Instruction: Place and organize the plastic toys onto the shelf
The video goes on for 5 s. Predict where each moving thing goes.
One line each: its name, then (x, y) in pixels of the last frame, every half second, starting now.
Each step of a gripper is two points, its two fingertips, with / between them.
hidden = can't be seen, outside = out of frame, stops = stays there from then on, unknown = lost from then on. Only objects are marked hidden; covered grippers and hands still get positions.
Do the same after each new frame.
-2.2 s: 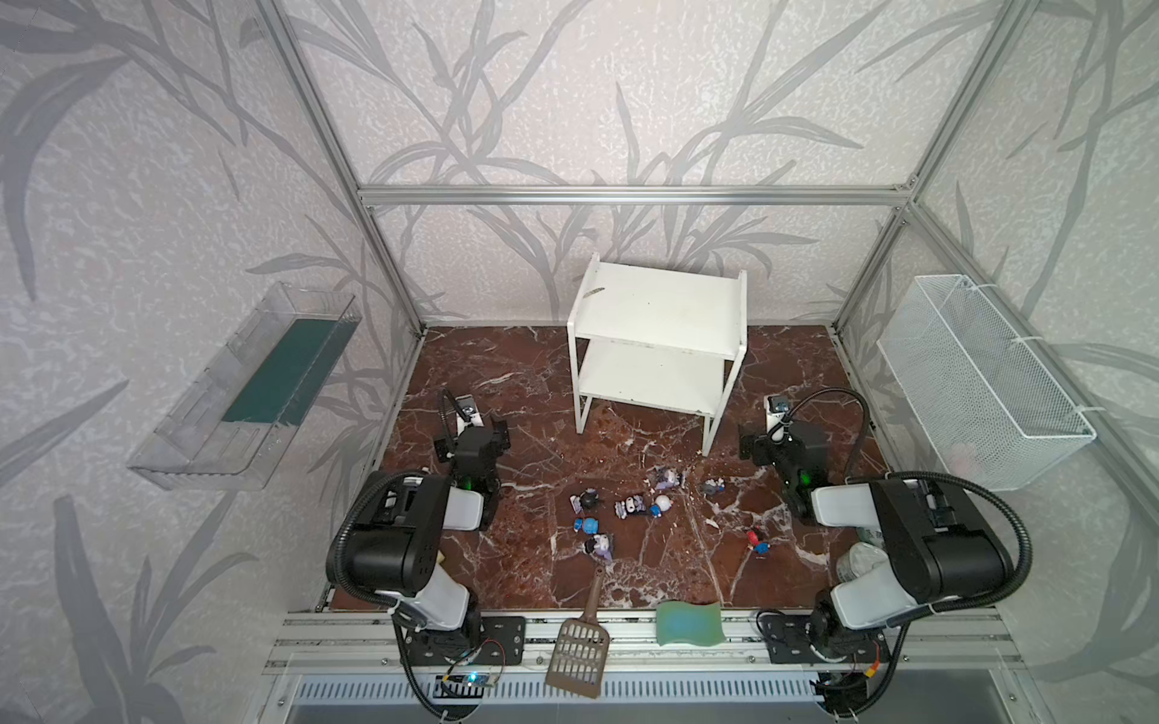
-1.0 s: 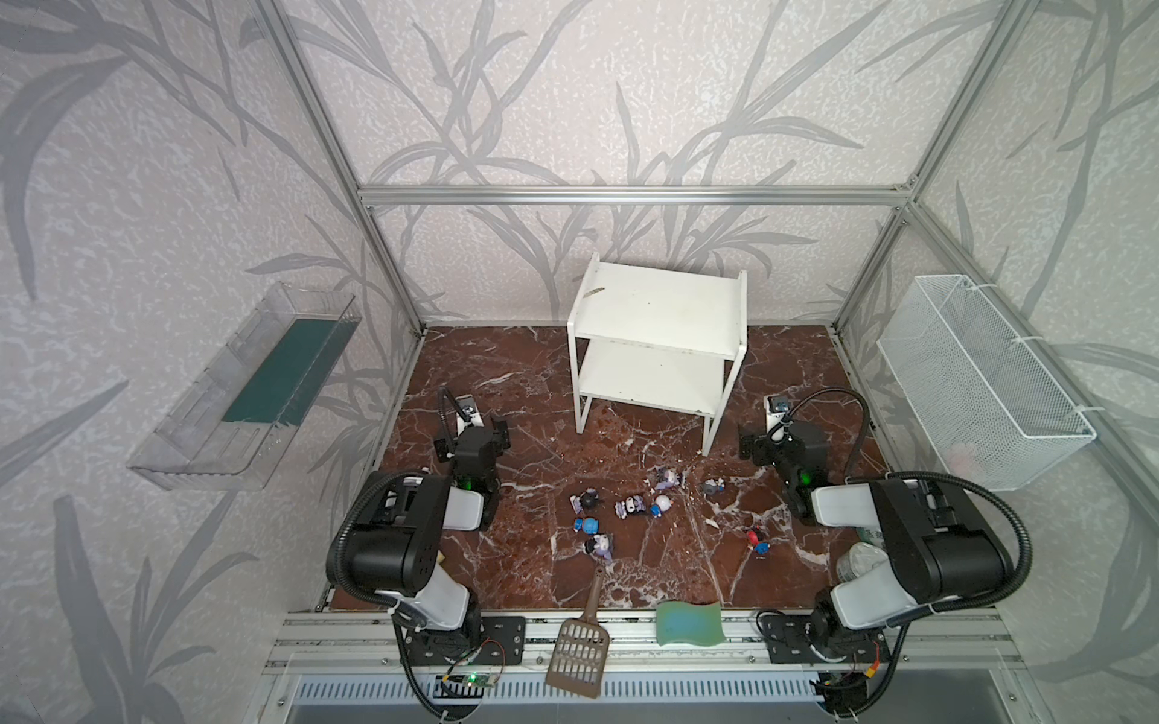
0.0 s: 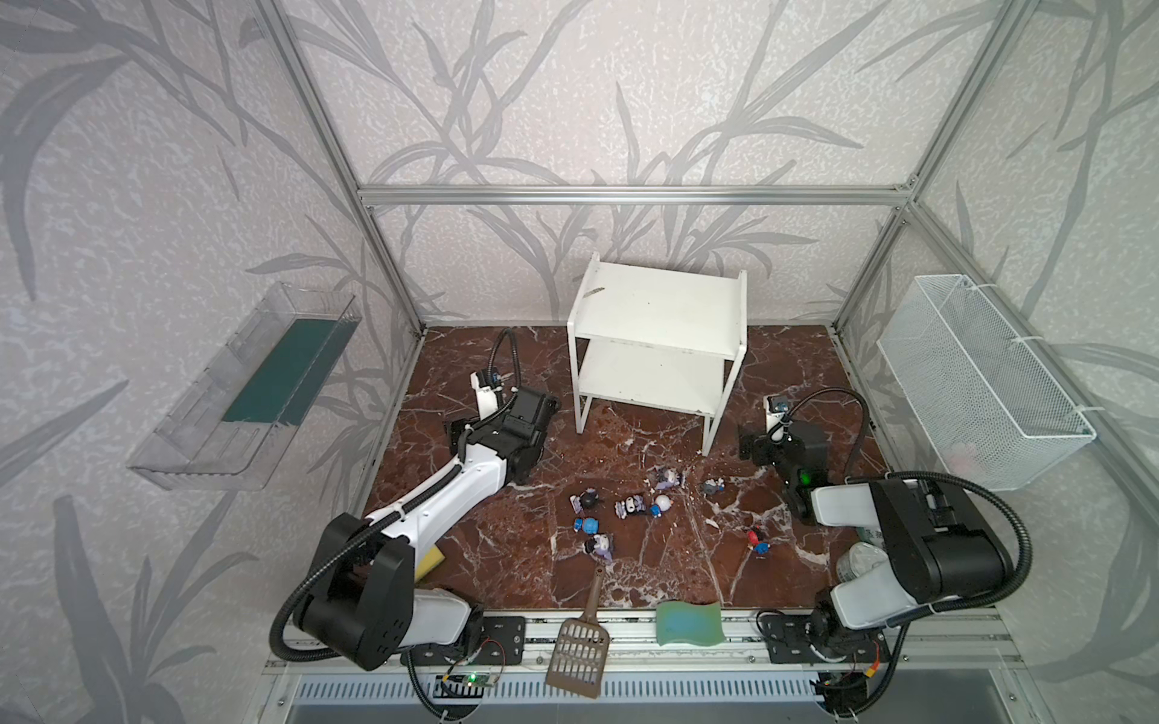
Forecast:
robot's left gripper: (446, 423)/(491, 410) (467, 458)/(517, 443) (503, 478)/(549, 466) (513, 480)/(558, 471) (519, 472)/(564, 464) (526, 468)/(570, 461) (531, 467)/(574, 460) (532, 467)/(575, 461) (534, 467)/(577, 461) stops
robot's right gripper: (741, 423)/(783, 418) (759, 408)/(804, 408) (740, 477)/(789, 478) (654, 561)/(692, 534) (633, 535)/(668, 520) (661, 510)/(684, 508) (653, 504)/(671, 504) (641, 500)/(653, 500) (645, 506)/(656, 504) (688, 524)/(700, 519) (667, 536)/(694, 523)

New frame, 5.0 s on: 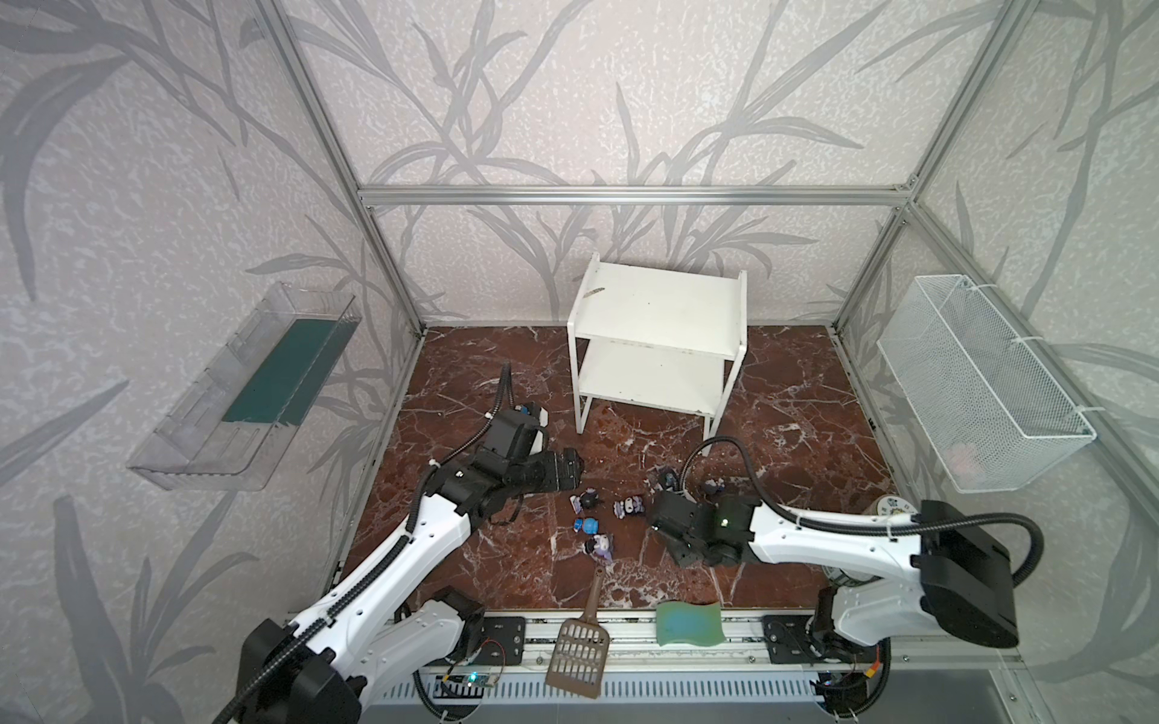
white and blue toy figurine: hidden (677, 536) (677, 536) hidden hidden hidden hidden (659, 556) (656, 568) (655, 578) (657, 579)
robot's left gripper: (542, 468)/(585, 465) (542, 468)/(585, 465) (602, 510)/(643, 535) (663, 521)/(699, 552) (664, 530)/(694, 552) (667, 532)/(682, 542) (659, 543)/(667, 549) (660, 547)/(667, 555) (649, 582)/(653, 590) (650, 590)/(653, 598) (651, 592)/(653, 599)
robot's right gripper: (667, 536)/(694, 523) (697, 528)/(720, 523) (691, 531)/(723, 525) (729, 535)/(771, 537) (739, 540)/(784, 546) (735, 541)/(779, 544) (711, 539)/(749, 529) (686, 559)/(700, 522) (672, 584)/(671, 535) (663, 599)/(654, 543) (659, 596)/(650, 554)

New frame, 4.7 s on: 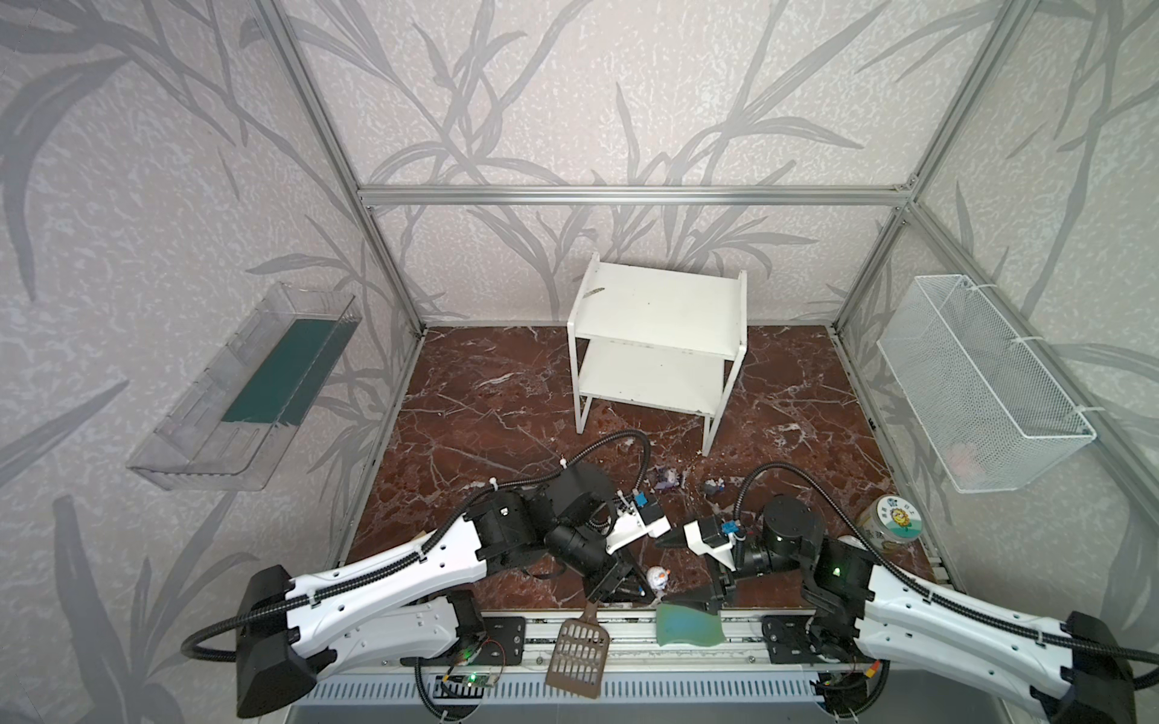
white and blue toy figurine: (656, 579) (657, 579) (657, 578) (657, 572) (665, 595) hidden (717, 530) (717, 530) hidden (699, 532) (699, 527)
robot's left gripper: (651, 591)/(653, 599) (651, 592)/(654, 599) (651, 589)/(654, 597) (652, 587)/(655, 595) (648, 575)/(656, 601) (612, 517)/(638, 562) (601, 505)/(634, 542) stops
robot's right gripper: (660, 598)/(651, 548) (659, 596)/(650, 556) (656, 591)/(649, 560) (656, 590)/(650, 563) (657, 578)/(654, 557) (684, 532)/(697, 516) (721, 533)/(741, 530) (708, 537)/(733, 541) (688, 518)/(715, 523) (684, 510)/(712, 508) (695, 535)/(714, 535)

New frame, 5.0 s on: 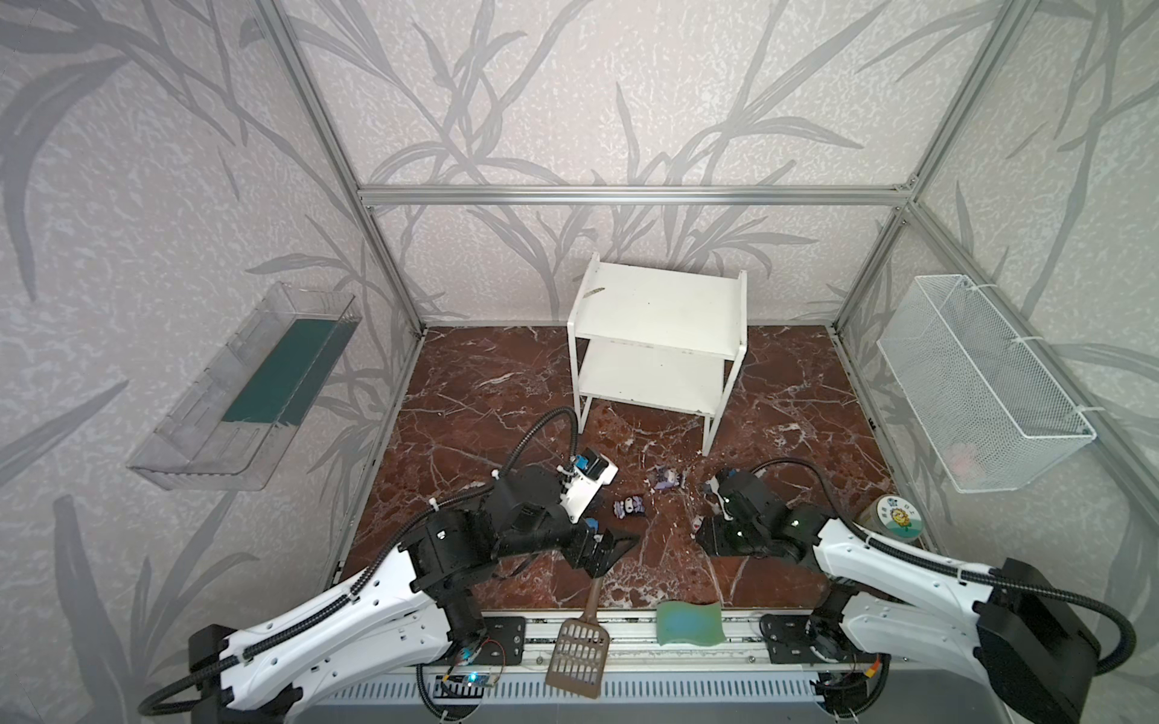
white and blue toy figurine: (699, 527) hidden hidden hidden (666, 518) (657, 541) (657, 543) (656, 544) (665, 521) (683, 472) hidden
robot's left gripper: (607, 502)/(639, 541) (604, 500)/(636, 540) (604, 500)/(636, 540) (605, 500)/(636, 540) (611, 503)/(642, 543) (637, 521)/(661, 555) (650, 535)/(662, 555) (653, 545)/(660, 556) (654, 526)/(661, 538) (683, 462)/(689, 475) (695, 423)/(701, 435)
robot's right gripper: (694, 536)/(713, 536) (681, 534)/(698, 533) (678, 528)/(692, 527) (686, 531)/(695, 530) (661, 532)/(666, 527) (657, 565)/(657, 555) (656, 566)/(657, 556) (654, 569)/(655, 558) (661, 577)/(666, 544) (709, 542)/(741, 514) (715, 537)/(751, 514)

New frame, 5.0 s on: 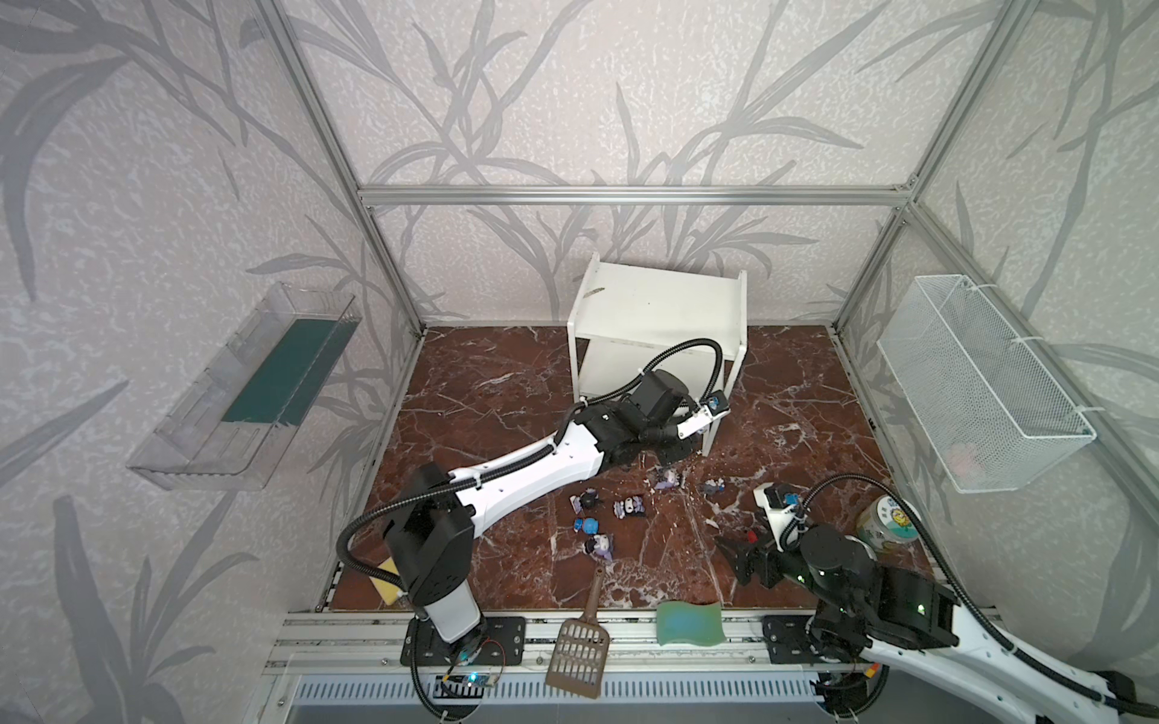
white and blue toy figurine: hidden hidden (675, 489) (668, 522) (666, 530) (668, 530) (672, 525) (672, 523) (672, 521) (686, 470) (699, 422)
robot's left gripper: (695, 424)/(700, 436) (693, 426)/(697, 438) (677, 485)/(679, 500) (667, 519)/(670, 535) (667, 528)/(669, 544) (668, 525)/(671, 550) (668, 515)/(675, 551) (677, 508)/(682, 532) (679, 512)/(683, 529) (683, 471)/(689, 485) (704, 407)/(712, 418)
robot's right gripper: (715, 537)/(751, 514) (712, 539)/(746, 513) (685, 552)/(702, 519) (667, 556)/(674, 528) (657, 549)/(660, 533) (659, 546)/(660, 534) (660, 540)/(661, 529) (659, 542)/(660, 530) (661, 539)/(662, 528) (680, 555)/(692, 516) (705, 548)/(732, 515)

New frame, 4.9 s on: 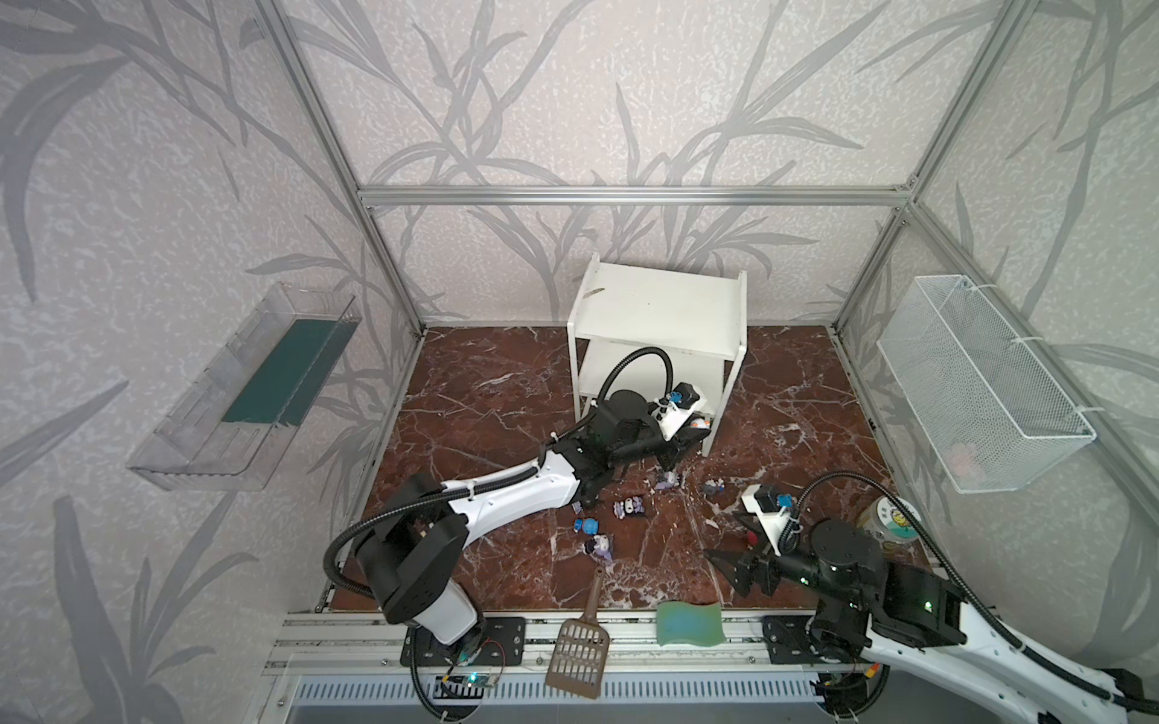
white and blue toy figurine: (699, 425) (701, 409) (703, 393) stops
robot's left gripper: (701, 418)/(709, 430) (704, 390)/(712, 401) (709, 385)/(717, 395) (706, 382)/(715, 393) (702, 377)/(717, 396) (696, 378)/(713, 399) (691, 379)/(708, 399) (688, 377)/(705, 397) (687, 376)/(703, 396) (683, 379)/(700, 399) (660, 389)/(689, 422)
robot's right gripper: (704, 549)/(730, 515) (710, 546)/(739, 514) (712, 544)/(741, 512) (711, 544)/(741, 512) (710, 546)/(739, 514) (710, 547)/(739, 514) (710, 548)/(738, 515) (710, 548)/(739, 515) (710, 548)/(739, 515) (709, 547)/(738, 513) (726, 521)/(768, 509)

